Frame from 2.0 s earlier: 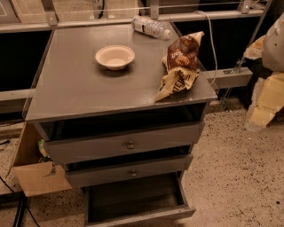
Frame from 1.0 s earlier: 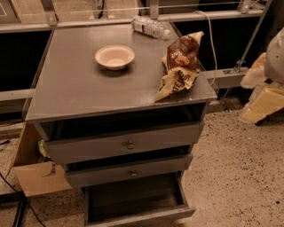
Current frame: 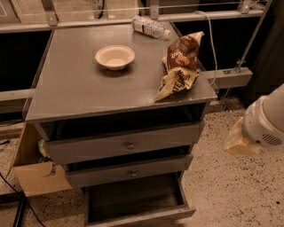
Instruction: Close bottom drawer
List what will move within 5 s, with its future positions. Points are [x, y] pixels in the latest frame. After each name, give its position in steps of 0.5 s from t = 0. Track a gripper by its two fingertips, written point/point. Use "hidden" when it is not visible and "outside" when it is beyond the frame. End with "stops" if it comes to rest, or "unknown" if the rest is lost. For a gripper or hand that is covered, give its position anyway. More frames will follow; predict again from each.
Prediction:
robot gripper: [225, 144]/[225, 149] [218, 164]/[218, 169] [218, 178]/[219, 183] [218, 192]/[218, 196] [214, 208]/[214, 212] [210, 220]/[211, 224] [209, 222]/[210, 225] [209, 223]/[209, 225] [205, 223]/[205, 225] [199, 223]/[200, 225] [194, 223]/[195, 225]

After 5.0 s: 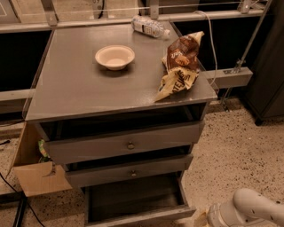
robot gripper: [194, 223]/[195, 225] [191, 225]/[191, 225] [188, 225]/[188, 225] [185, 224]/[185, 225] [180, 224]/[180, 225] [178, 223]/[178, 225] [177, 223]/[177, 225] [175, 223]/[174, 225] [172, 223]/[172, 225] [170, 220]/[169, 223] [169, 216]/[168, 220]

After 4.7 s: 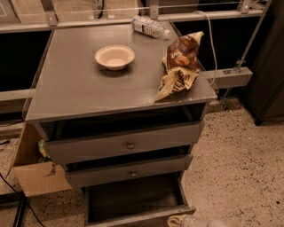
gray wooden drawer: [138, 202] [137, 201] [136, 200] [135, 198] [134, 196] [134, 196] [134, 193] [133, 190] [132, 187] stops
robot gripper: [169, 219]/[168, 222] [168, 215]/[167, 219] [168, 212]/[167, 215] [167, 206]/[166, 209] [166, 202]/[165, 205] [165, 201]/[164, 203] [163, 196]/[162, 199] [161, 190]/[160, 193] [160, 184]/[158, 186] [159, 183]/[157, 186] [160, 187]/[159, 190]

